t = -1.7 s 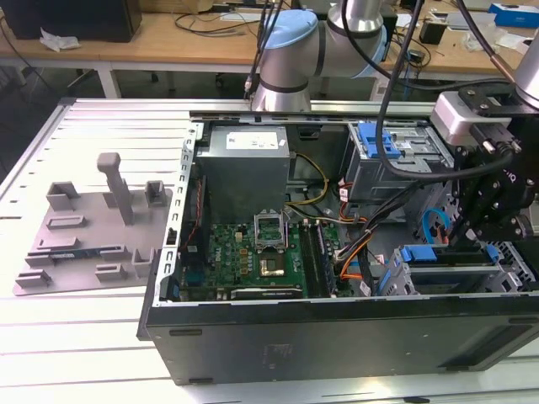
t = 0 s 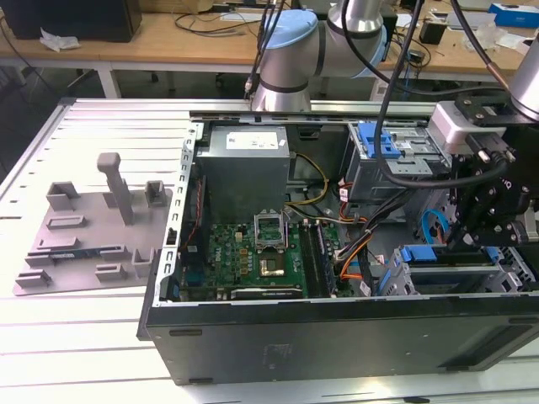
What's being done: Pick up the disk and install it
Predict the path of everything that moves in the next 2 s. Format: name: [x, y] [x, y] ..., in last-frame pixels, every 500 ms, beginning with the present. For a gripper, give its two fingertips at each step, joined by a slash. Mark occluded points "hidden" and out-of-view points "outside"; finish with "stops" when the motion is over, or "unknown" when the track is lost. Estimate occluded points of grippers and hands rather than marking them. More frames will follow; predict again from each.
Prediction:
gripper: [455, 243]/[458, 247] [455, 243]/[457, 247] [454, 244]/[456, 248] [457, 235]/[462, 245] [465, 224]/[471, 234]

